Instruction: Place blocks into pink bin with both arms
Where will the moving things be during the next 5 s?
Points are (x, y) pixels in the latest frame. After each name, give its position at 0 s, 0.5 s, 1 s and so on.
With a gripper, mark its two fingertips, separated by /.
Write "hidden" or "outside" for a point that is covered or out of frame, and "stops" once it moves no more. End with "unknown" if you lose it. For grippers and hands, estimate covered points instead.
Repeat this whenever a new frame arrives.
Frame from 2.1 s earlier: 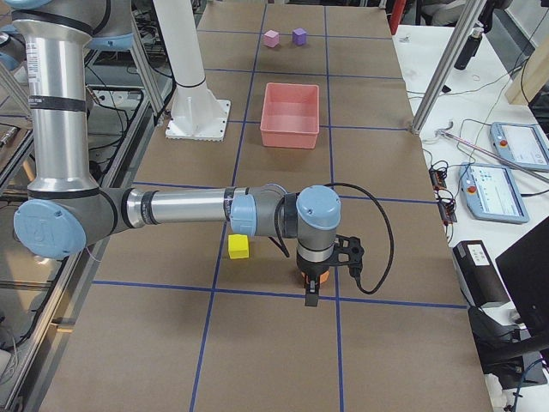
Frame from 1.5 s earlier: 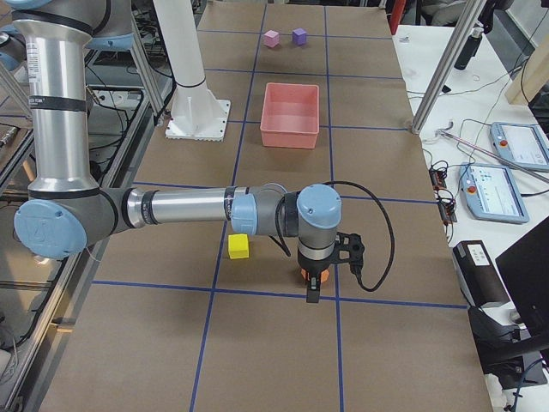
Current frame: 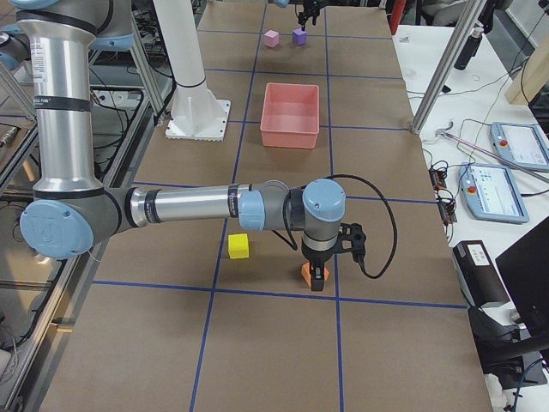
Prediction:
purple block: (299, 37) (299, 37) (300, 37) (305, 39) (310, 40) (312, 51) (307, 67) (299, 87) (290, 107) stops
robot's left gripper: (313, 27)/(303, 32) (306, 33)/(294, 38) (302, 35)/(291, 39) (302, 38)/(294, 41) (309, 43)/(302, 45) (314, 49)/(309, 51) (304, 73)/(301, 74) (293, 89)/(290, 93) (301, 73)/(295, 79) (316, 34)/(305, 41) (320, 23)/(308, 29)
robot's right gripper: (314, 255)/(315, 285) (314, 255)/(315, 285) (314, 255)/(315, 285) (313, 252)/(315, 283) (315, 238)/(318, 268) (322, 223)/(325, 252) (322, 228)/(327, 254) (325, 243)/(333, 268) (322, 251)/(333, 276) (320, 257)/(333, 281) (315, 255)/(328, 277)

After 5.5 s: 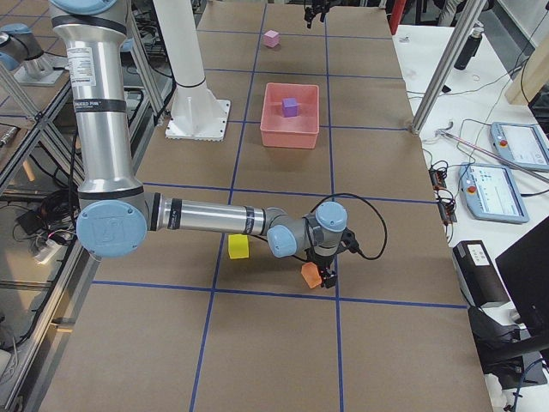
orange block: (315, 273) (320, 258) (323, 238) (317, 187) (308, 158) (297, 135) (292, 123) (296, 127) stops
robot's left gripper: (320, 24)/(308, 30) (320, 25)/(308, 30) (320, 16)/(312, 24) (326, 8)/(318, 16) (325, 8)/(319, 16) (328, 12)/(321, 20) (325, 17)/(319, 24) (312, 19)/(304, 25) (293, 27)/(286, 31) (282, 29)/(274, 34) (277, 32)/(270, 37)
robot's right gripper: (310, 262)/(323, 284) (312, 263)/(320, 279) (322, 230)/(327, 246) (317, 182)/(318, 197) (307, 131)/(304, 144) (296, 107)/(292, 117) (293, 102)/(288, 116) (305, 108)/(303, 123) (316, 120)/(317, 137) (319, 129)/(321, 146) (318, 131)/(321, 148)

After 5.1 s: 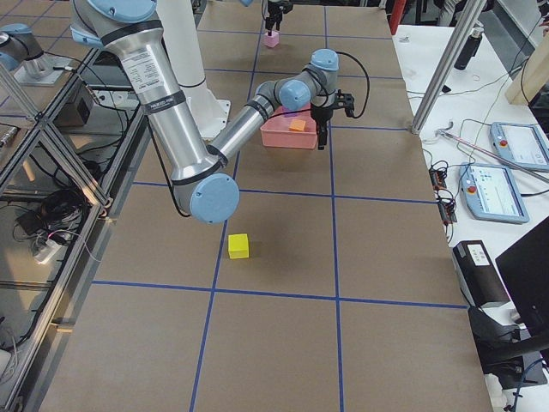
pink block: (271, 39) (271, 39) (272, 41) (281, 44) (292, 47) (293, 66) (290, 90) (286, 115) (286, 120) stops
robot's left gripper: (277, 32)/(269, 37) (274, 34)/(267, 40) (273, 40)/(267, 44) (278, 45)/(273, 48) (293, 47)/(289, 50) (296, 58)/(294, 62) (285, 85)/(284, 90) (283, 85)/(281, 93) (296, 56)/(290, 63) (309, 33)/(301, 39) (310, 31)/(302, 38)
robot's right gripper: (318, 132)/(321, 149) (318, 134)/(320, 151) (318, 135)/(320, 152) (319, 139)/(323, 156) (323, 150)/(328, 167) (319, 184)/(326, 204) (296, 221)/(304, 244) (277, 234)/(285, 258) (265, 234)/(270, 259) (255, 228)/(256, 252) (248, 229)/(248, 252)

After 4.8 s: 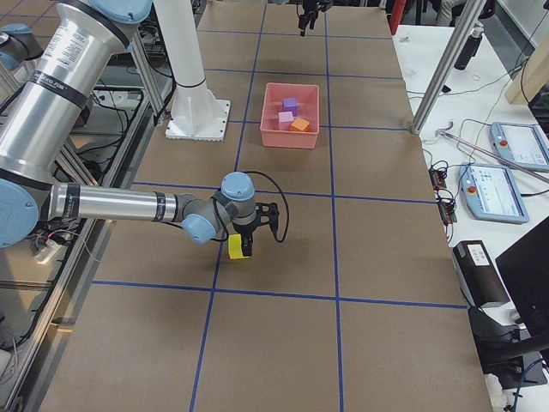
yellow block: (238, 245) (239, 245) (239, 245) (245, 238) (265, 207) (289, 156) (309, 110) (295, 108) (283, 119) (278, 133) hidden
robot's left gripper: (310, 32)/(302, 38) (310, 32)/(302, 38) (310, 32)/(302, 38) (310, 33)/(301, 39) (310, 33)/(302, 39) (316, 18)/(309, 26) outside outside outside stops
robot's right gripper: (250, 229)/(250, 252) (246, 231)/(246, 254) (242, 239)/(243, 261) (245, 234)/(247, 248) (275, 203)/(275, 217) (307, 145)/(307, 157) (314, 109)/(312, 120) (303, 100)/(301, 110) (282, 106)/(279, 118) (284, 108)/(281, 120) (315, 124)/(317, 139)

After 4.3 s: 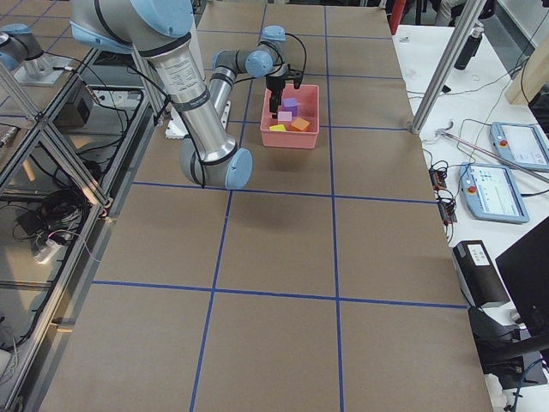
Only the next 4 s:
robot's right gripper: (278, 106)/(275, 119) (300, 114)/(300, 128) (330, 142)/(335, 159) (343, 182)/(351, 204) (328, 232)/(334, 260) (307, 260)/(311, 290) (309, 259)/(313, 289) stops

